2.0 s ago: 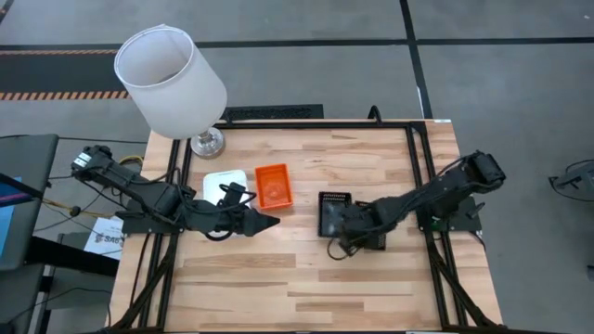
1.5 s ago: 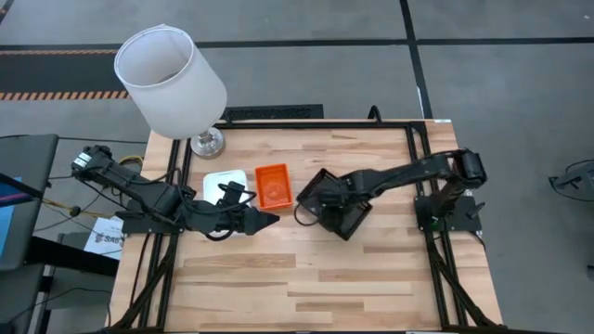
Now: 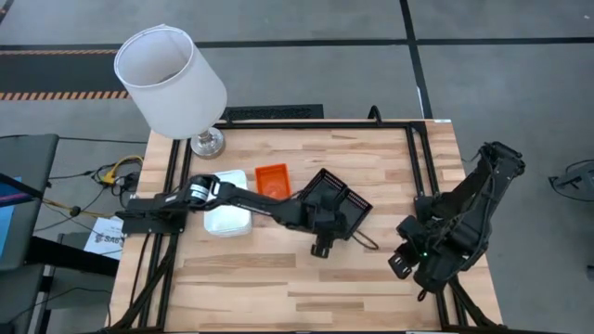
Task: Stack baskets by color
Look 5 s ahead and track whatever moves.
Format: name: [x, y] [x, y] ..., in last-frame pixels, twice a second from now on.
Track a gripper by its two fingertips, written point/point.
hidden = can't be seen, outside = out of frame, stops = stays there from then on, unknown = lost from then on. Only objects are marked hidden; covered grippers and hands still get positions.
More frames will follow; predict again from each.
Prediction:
black plastic basket: [347, 214] [347, 216] [339, 201] [323, 173] [309, 172] [305, 177] [309, 185] [309, 189] stops
robot's left gripper: [339, 224]/[336, 238] [336, 234]/[335, 237] [355, 240]/[355, 240] [325, 200]/[325, 200] [307, 189]/[307, 189] [309, 198]/[309, 198] [312, 204]/[312, 204] [311, 207]/[311, 207] [314, 207]/[314, 209] [315, 197]/[315, 208] [274, 164]/[276, 178]
robot's right gripper: [395, 252]/[401, 246] [396, 252]/[401, 247] [396, 252]/[402, 247] [397, 250]/[403, 245] [400, 245]/[406, 240] [402, 242]/[408, 236] [402, 241]/[408, 236] [402, 241]/[409, 235] [403, 240]/[410, 234] [402, 239]/[407, 233] [389, 199]/[391, 190]

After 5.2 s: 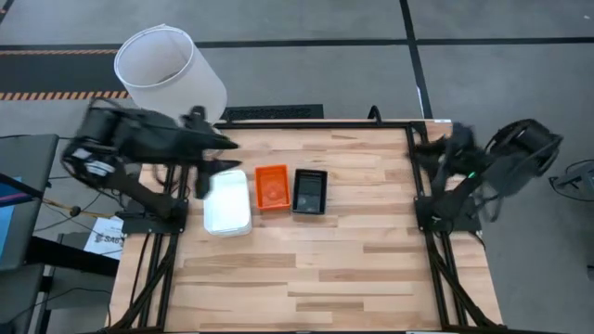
robot's left gripper: [243, 148]/[245, 162] [223, 179]/[221, 190] [222, 196]/[218, 204] [221, 194]/[217, 203] [221, 183]/[220, 192] [220, 182]/[219, 191] [221, 179]/[222, 187] [220, 176]/[223, 184] [229, 192]/[230, 200] [229, 215]/[225, 226] [230, 213]/[226, 223]
robot's right gripper: [402, 161]/[405, 153] [406, 162]/[408, 157] [398, 176]/[399, 171] [409, 209]/[405, 204] [432, 203]/[426, 193] [407, 212]/[402, 204] [379, 217]/[377, 211] [373, 202]/[372, 196] [372, 187]/[373, 181] stops

